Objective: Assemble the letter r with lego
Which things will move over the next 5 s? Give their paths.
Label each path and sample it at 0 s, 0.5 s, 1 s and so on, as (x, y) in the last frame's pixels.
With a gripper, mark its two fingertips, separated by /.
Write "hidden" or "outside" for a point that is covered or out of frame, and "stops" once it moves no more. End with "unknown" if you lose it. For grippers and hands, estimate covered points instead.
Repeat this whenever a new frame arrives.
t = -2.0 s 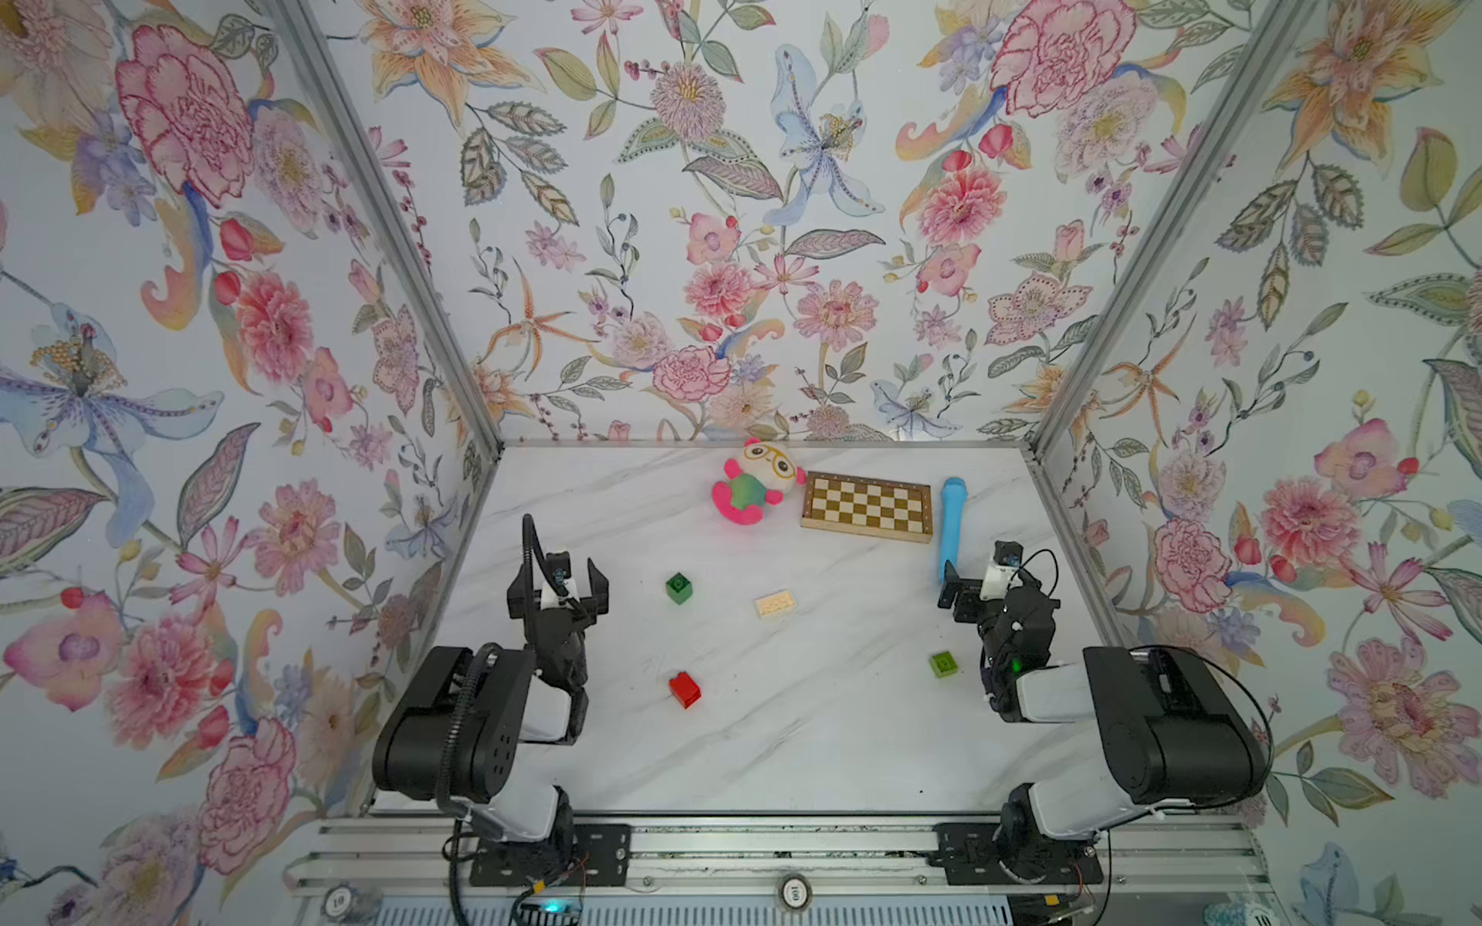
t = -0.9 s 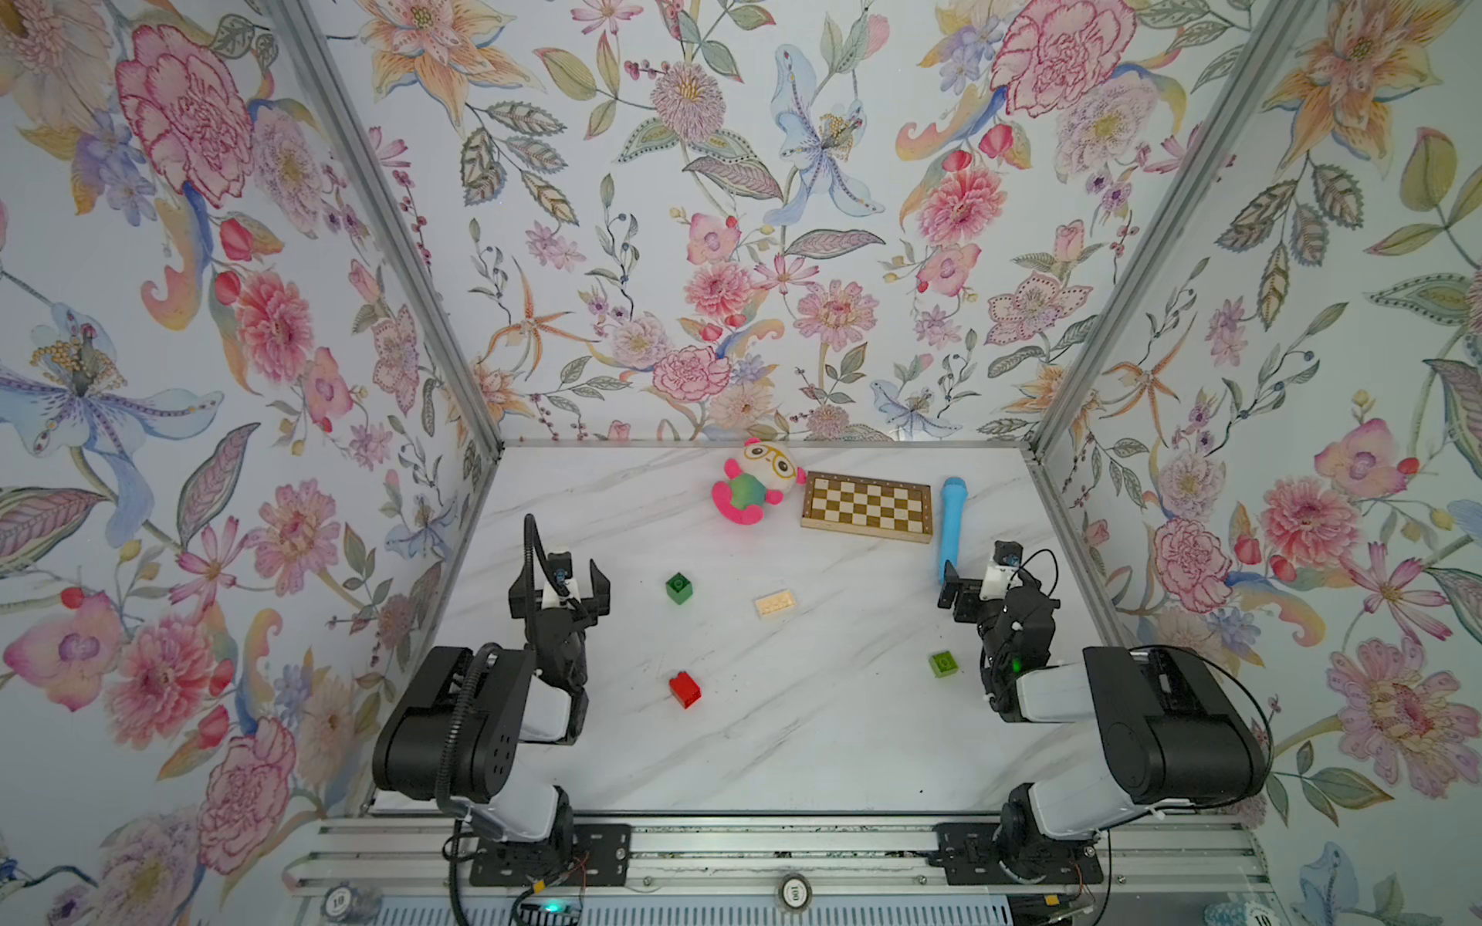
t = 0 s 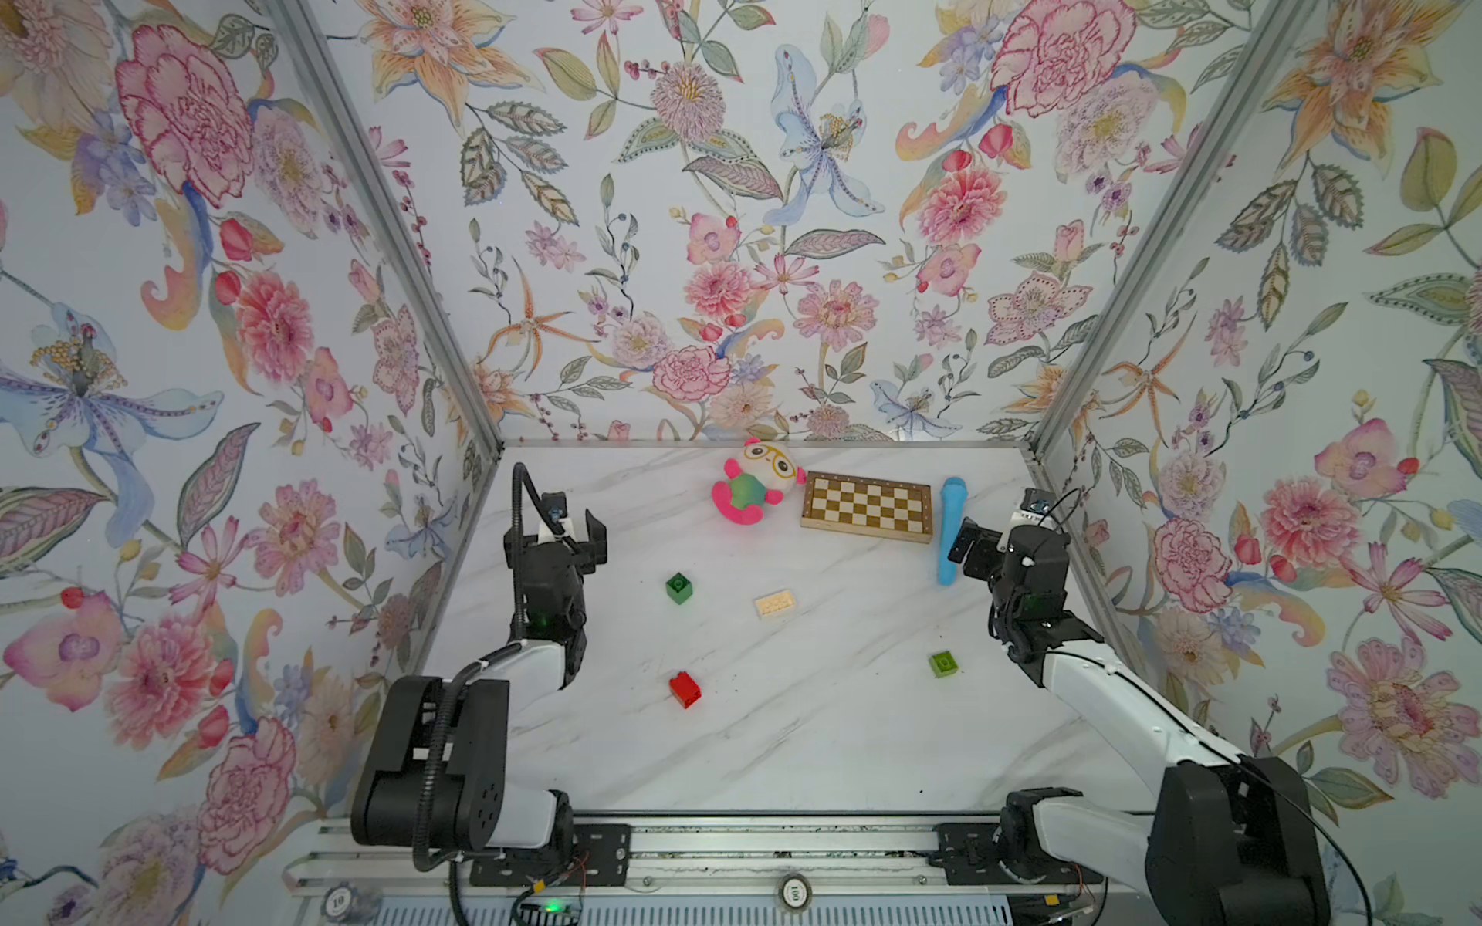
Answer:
robot's left gripper: (524, 519)/(587, 514) (599, 517)/(660, 513) (584, 538)/(648, 529) (580, 533)/(644, 524) (572, 535)/(638, 525) (564, 546)/(631, 534) (625, 551)/(684, 552) (718, 575)/(767, 589) (745, 599)/(784, 611) (760, 600)/(797, 612) (762, 601)/(799, 613)
robot's right gripper: (965, 522)/(1027, 538) (894, 547)/(929, 551) (798, 565)/(826, 562) (768, 566)/(792, 564) (773, 586)/(796, 583) (779, 599)/(802, 596) (822, 570)/(857, 569) (898, 644)/(939, 650) (920, 649)/(962, 660) stops

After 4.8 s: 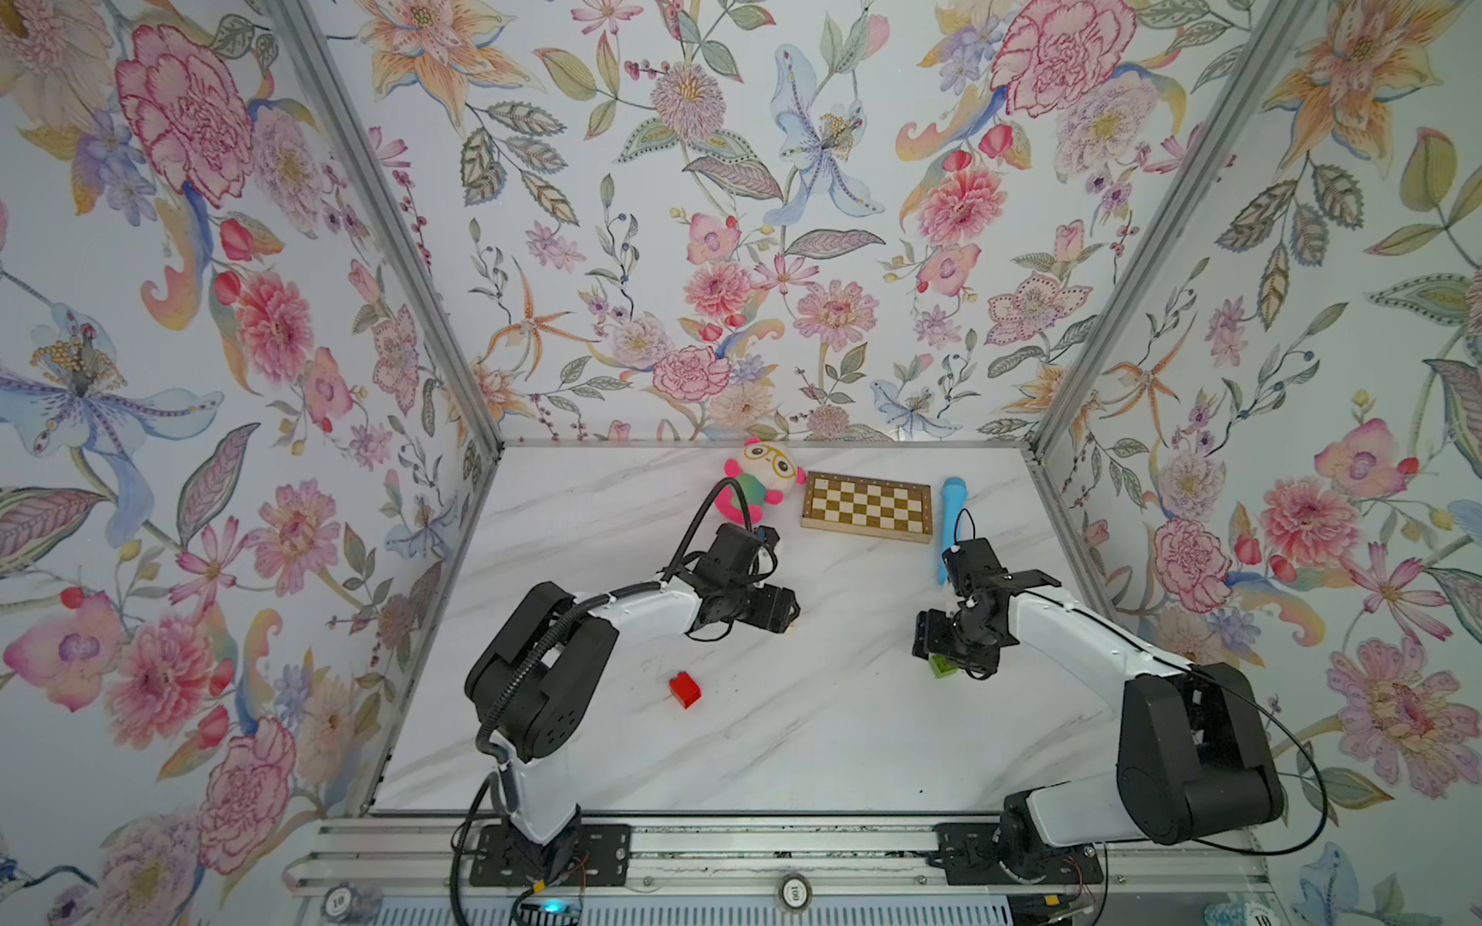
lime green lego brick: (942, 664) (942, 664) (942, 664) (940, 664) (937, 664) (935, 665) (935, 666) (935, 667) (928, 648) (921, 636) (919, 634)
robot's left gripper: (762, 601)/(799, 612) (754, 614)/(791, 625) (757, 612)/(794, 622) (757, 625)/(792, 632) (763, 600)/(799, 610) (758, 598)/(794, 608) (754, 589)/(790, 598) (752, 586)/(787, 595) (745, 573)/(778, 580) (730, 587)/(760, 595) (732, 595)/(761, 604)
robot's right gripper: (914, 652)/(957, 663) (918, 648)/(961, 659) (912, 647)/(955, 658) (908, 651)/(950, 662) (908, 654)/(947, 664) (920, 659)/(954, 666) (922, 660)/(953, 666) (925, 664)/(946, 668) (921, 652)/(940, 655) (911, 637)/(930, 639) (910, 632)/(930, 634)

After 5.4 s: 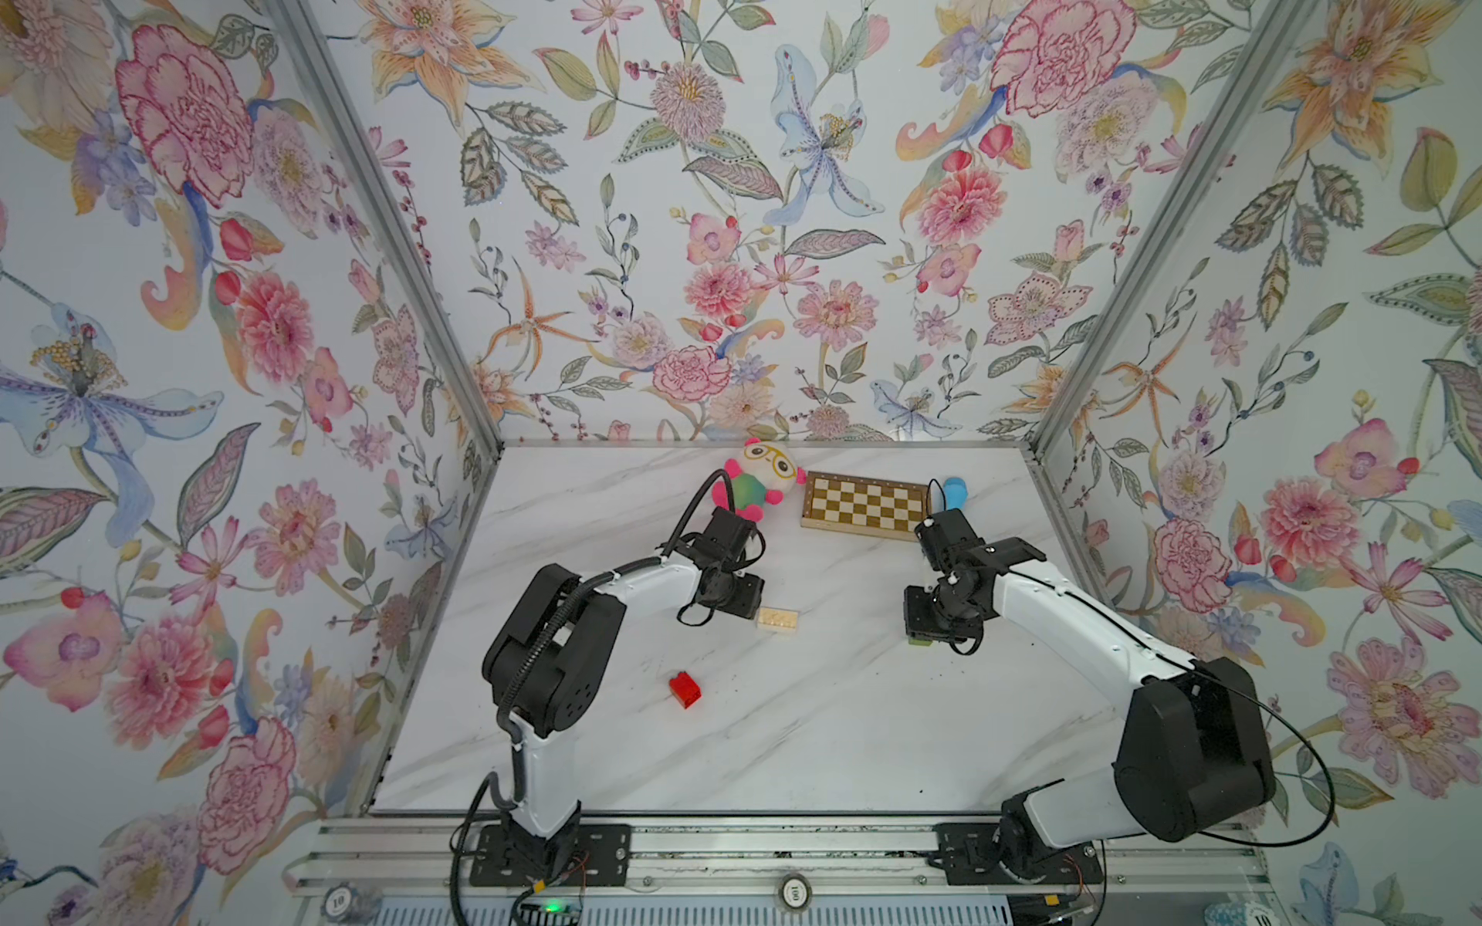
lime green lego brick: (919, 634) (912, 632) (912, 632) (912, 632) (912, 631) (912, 630) (915, 629) (917, 627) (917, 627) (906, 625) (875, 618)
robot's left gripper: (731, 595)/(760, 603) (735, 591)/(764, 599) (738, 595)/(765, 604) (737, 601)/(763, 610) (751, 598)/(778, 605) (761, 608)/(787, 615) (767, 606)/(792, 613) (771, 598)/(797, 605) (778, 596)/(802, 603) (772, 608)/(796, 615) (766, 571)/(792, 578)
robot's right gripper: (909, 631)/(928, 634) (901, 629)/(920, 632) (901, 629)/(920, 631) (901, 628)/(920, 630) (901, 628)/(920, 630) (900, 625)/(919, 628) (905, 622)/(924, 625) (904, 623)/(923, 626) (904, 624)/(923, 626) (904, 624)/(923, 626) (863, 615)/(882, 616)

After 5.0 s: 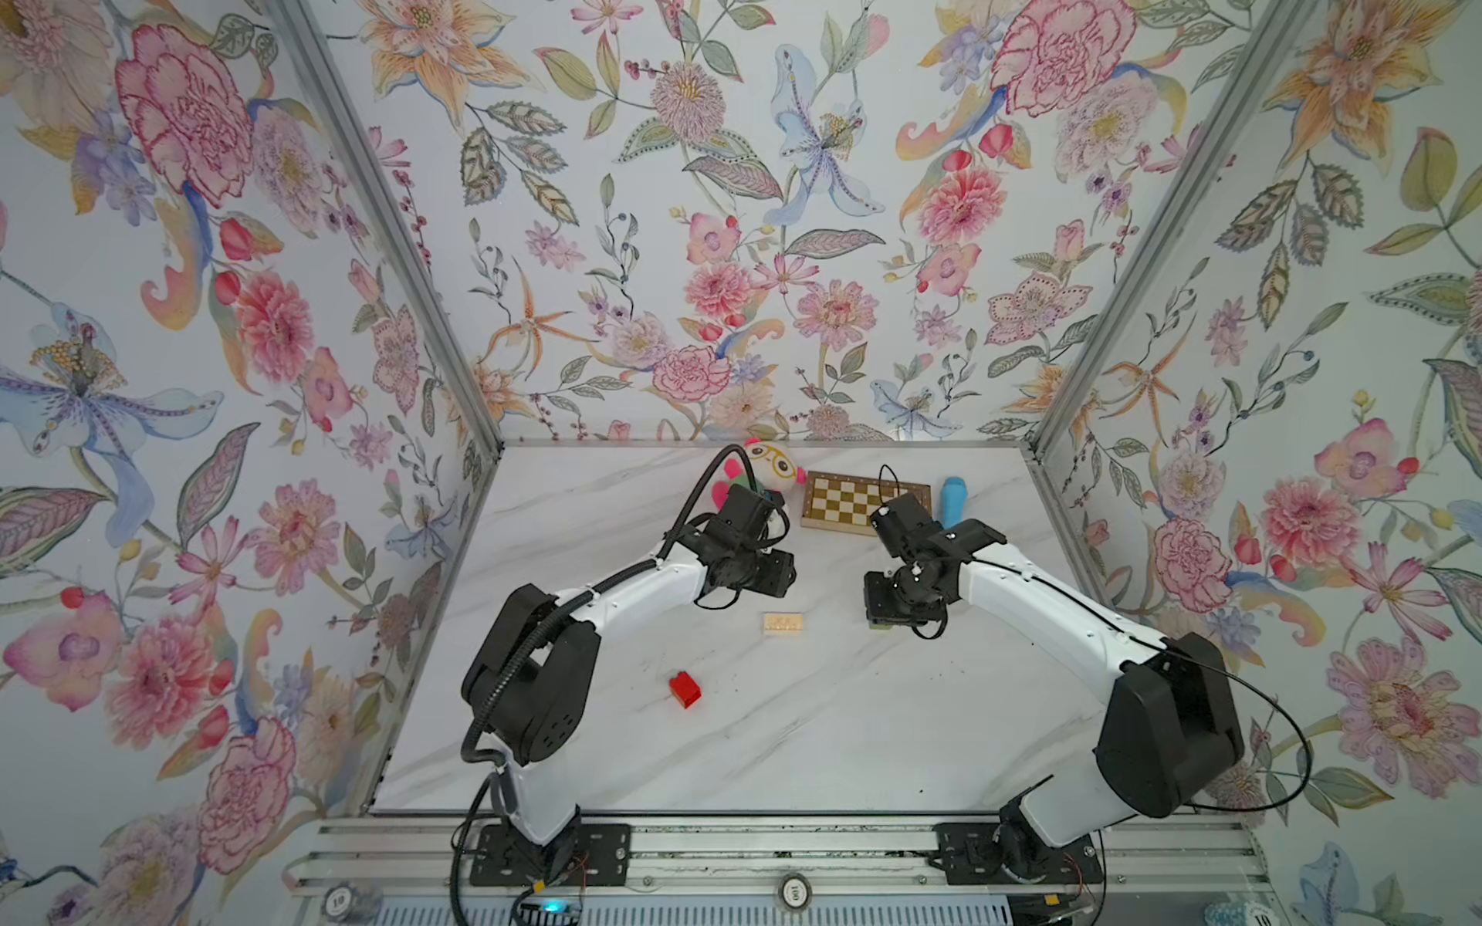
lime green lego brick: (880, 618) (827, 611) (808, 610) (804, 614) (804, 617) (807, 618) (809, 619) (811, 623) stops
robot's left gripper: (768, 571)/(795, 578) (737, 619)/(761, 623) (740, 614)/(763, 617) (743, 616)/(765, 618) (746, 616)/(768, 618) (746, 618)/(768, 620) (750, 626)/(771, 629) (757, 631)/(779, 632) stops
robot's right gripper: (870, 616)/(889, 617) (819, 608)/(837, 608) (794, 613)/(811, 613) (794, 613)/(812, 613) (795, 617)/(813, 617) (798, 615)/(816, 615) (799, 616)/(817, 616) (800, 623)/(818, 624) stops

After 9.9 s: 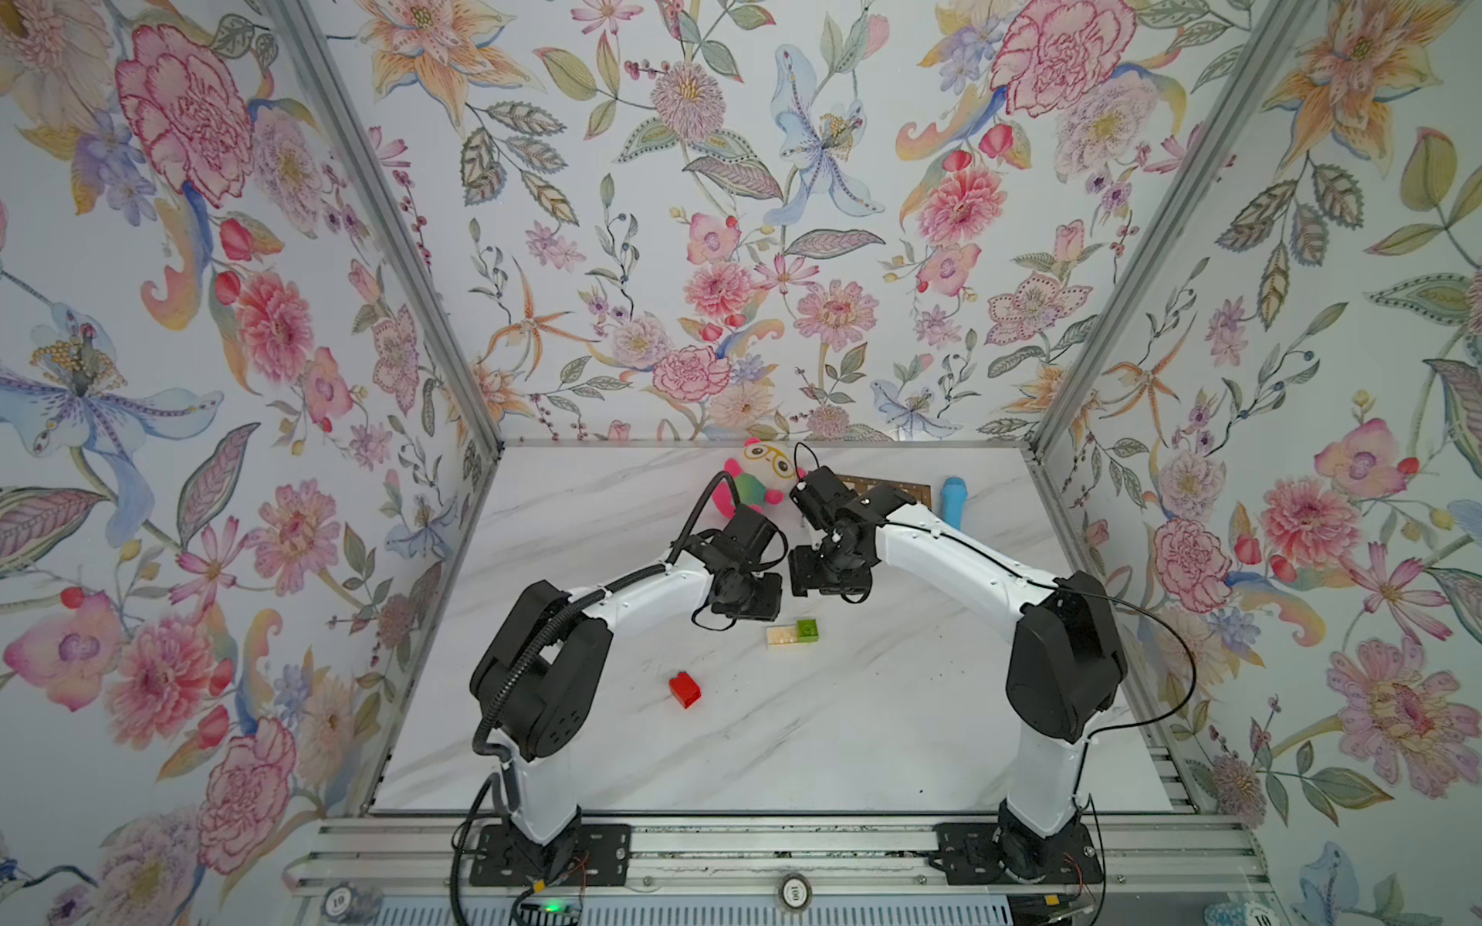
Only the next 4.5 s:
robot's left gripper: (758, 607)/(778, 608) (685, 551)/(719, 558) (672, 558)/(706, 572) (665, 571)/(698, 586) (660, 576)/(688, 590) (664, 582)/(681, 590) (667, 581)/(684, 586) (753, 596)/(773, 595) (777, 618)/(796, 614) (772, 623)/(792, 621)
robot's right gripper: (793, 591)/(832, 590) (814, 574)/(866, 577) (816, 584)/(872, 588) (826, 595)/(881, 600) (831, 605)/(887, 610) (827, 609)/(884, 615) (833, 606)/(892, 614) (857, 613)/(911, 625) stops

